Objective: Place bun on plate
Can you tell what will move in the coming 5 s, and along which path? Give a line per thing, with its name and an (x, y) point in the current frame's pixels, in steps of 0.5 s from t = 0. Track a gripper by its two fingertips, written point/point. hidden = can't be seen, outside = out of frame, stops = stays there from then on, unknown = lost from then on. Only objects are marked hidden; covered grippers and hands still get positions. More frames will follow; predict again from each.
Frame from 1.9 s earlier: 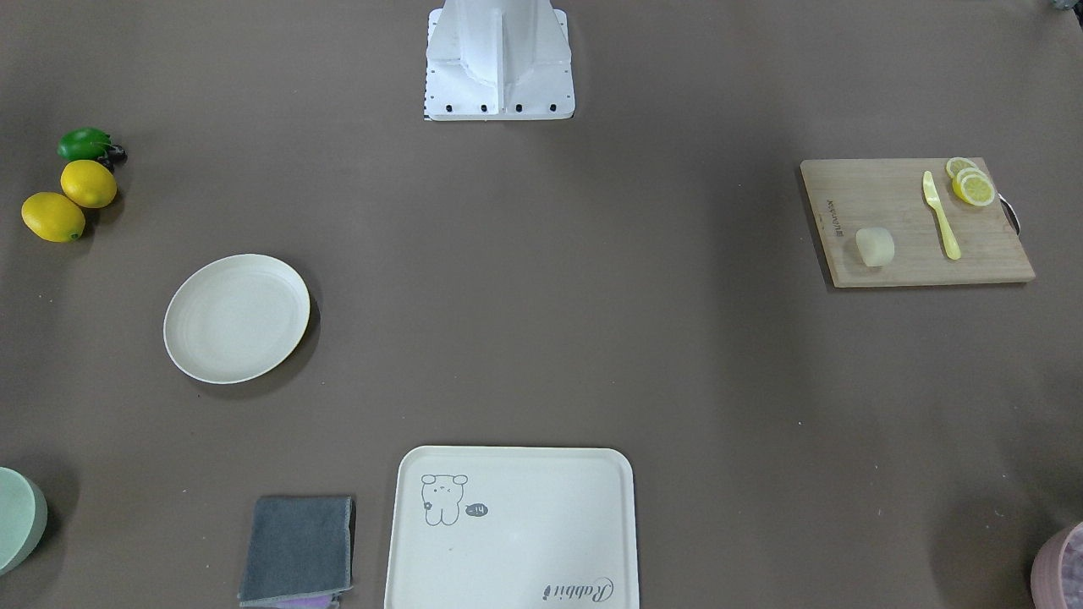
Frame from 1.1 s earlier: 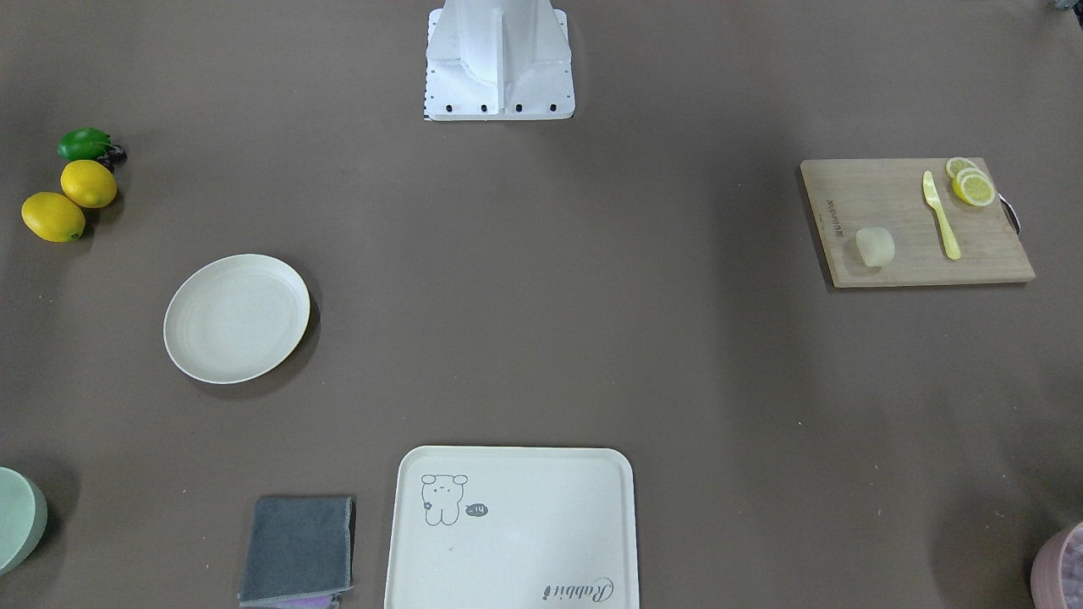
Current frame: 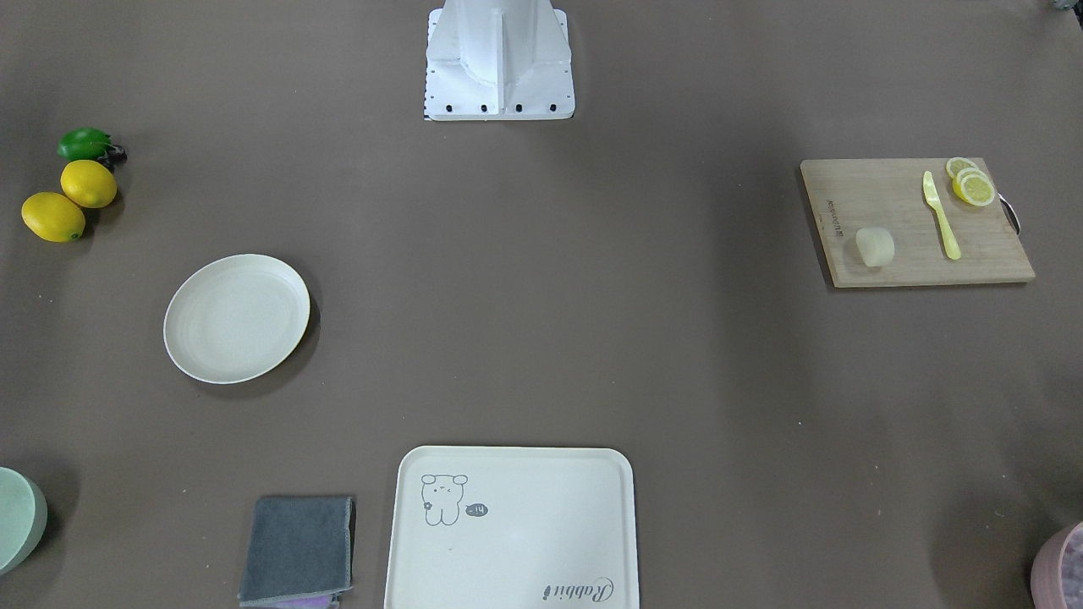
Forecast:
round white plate: (237, 318) (237, 318) (237, 318) (237, 318) (237, 318) (237, 318) (240, 318) (245, 319) (250, 320) (300, 319) (349, 318)
robot's left gripper: outside outside/(1073, 252) outside/(1079, 274) outside/(1075, 274) outside/(1074, 275) outside/(1075, 279) outside/(1076, 281) outside/(1076, 284) stops
robot's right gripper: outside outside outside outside (43, 272)/outside (138, 297)/(77, 305) (203, 301)/(149, 308) (204, 305)/(166, 309) (193, 306)/(181, 307) (196, 309)/(194, 309) (231, 309)/(228, 310)

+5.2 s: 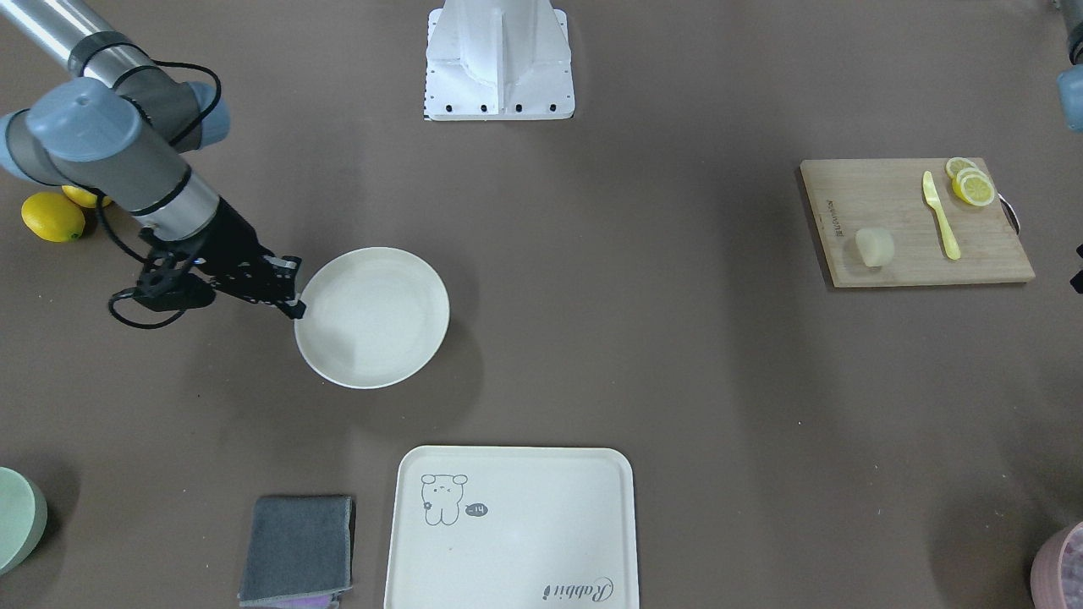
round white plate: (372, 318) (473, 298) (493, 291) (504, 284) (515, 278) stops
robot's left gripper: outside/(1078, 292) outside/(1079, 293) outside/(1077, 292) outside/(1055, 294) (993, 300)/(938, 295) (929, 269)/(877, 268) (926, 243)/(876, 242) (895, 247)/(848, 247) (879, 250)/(854, 249) (880, 249)/(862, 248) (866, 247)/(862, 247)
robot's right gripper: (293, 313)/(291, 313) (411, 293)/(409, 293) (446, 275)/(443, 275) (456, 268)/(445, 269) (454, 259)/(406, 263) (422, 255)/(360, 259) (416, 255)/(354, 259) stops

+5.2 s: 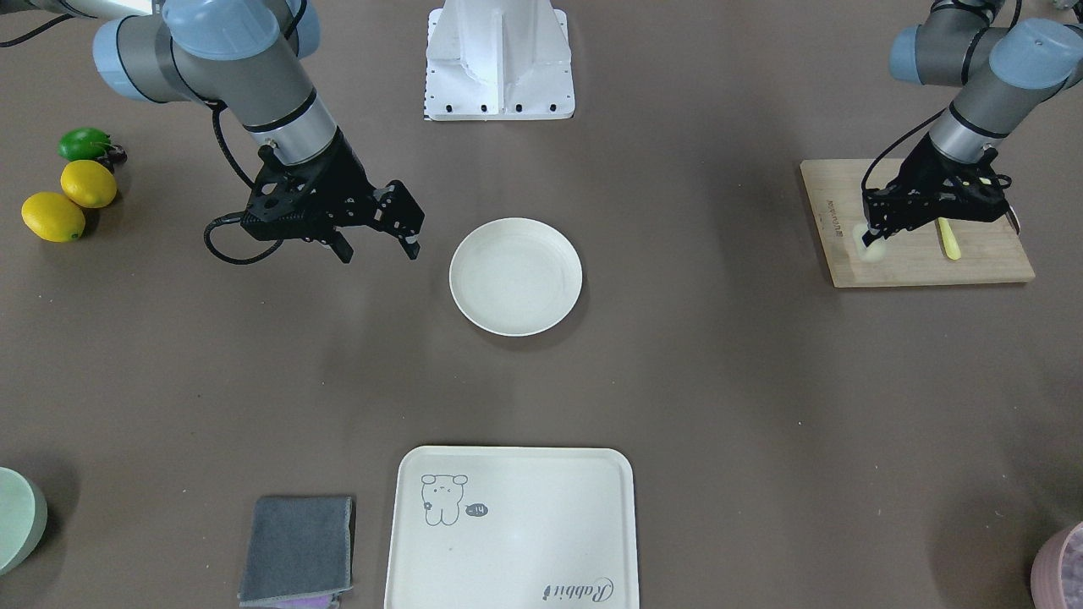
pale steamed bun: (870, 242) (844, 264) (787, 276) (670, 266) (574, 257) (524, 258) (506, 272) stops
robot's left gripper: (870, 245)/(866, 245) (862, 258)/(858, 258) (809, 295)/(799, 295) (675, 286)/(664, 287) (573, 250)/(560, 252) (524, 258)/(511, 260) (524, 267)/(495, 271) (533, 257)/(480, 264) (608, 284)/(543, 284) (752, 354)/(683, 352) (972, 361)/(892, 357)
robot's right gripper: (413, 255)/(351, 259) (410, 256)/(349, 260) (408, 257)/(347, 260) (404, 259)/(343, 262) (355, 273)/(291, 276) (183, 287)/(113, 295) (48, 263)/outside (14, 256)/outside outside outside outside

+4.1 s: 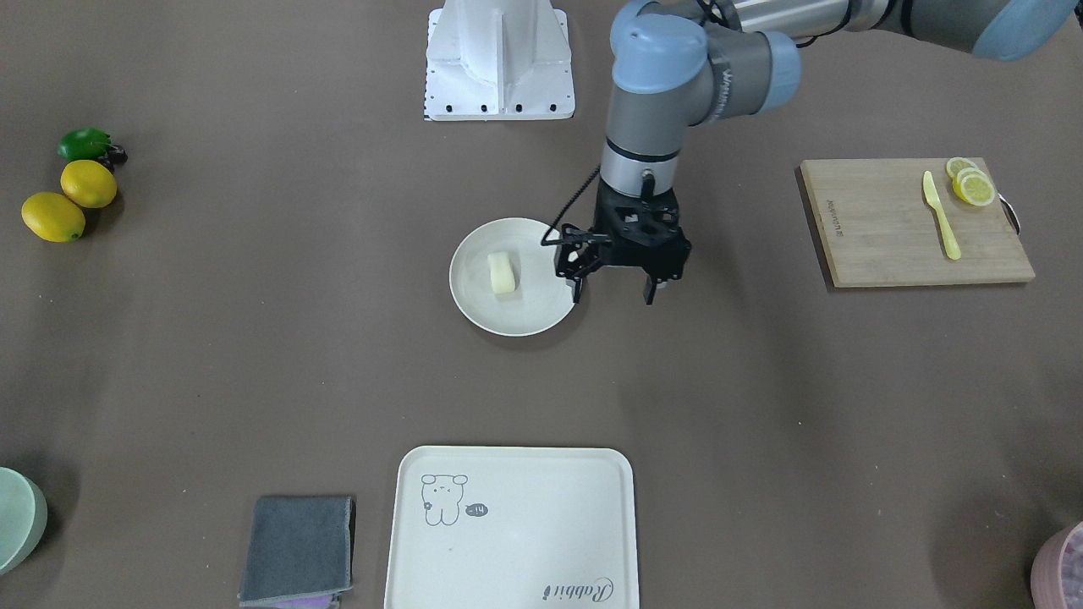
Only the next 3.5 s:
robot's left gripper: (644, 304)/(578, 302) (800, 366)/(729, 366) (1044, 349)/(960, 344) outside outside stops

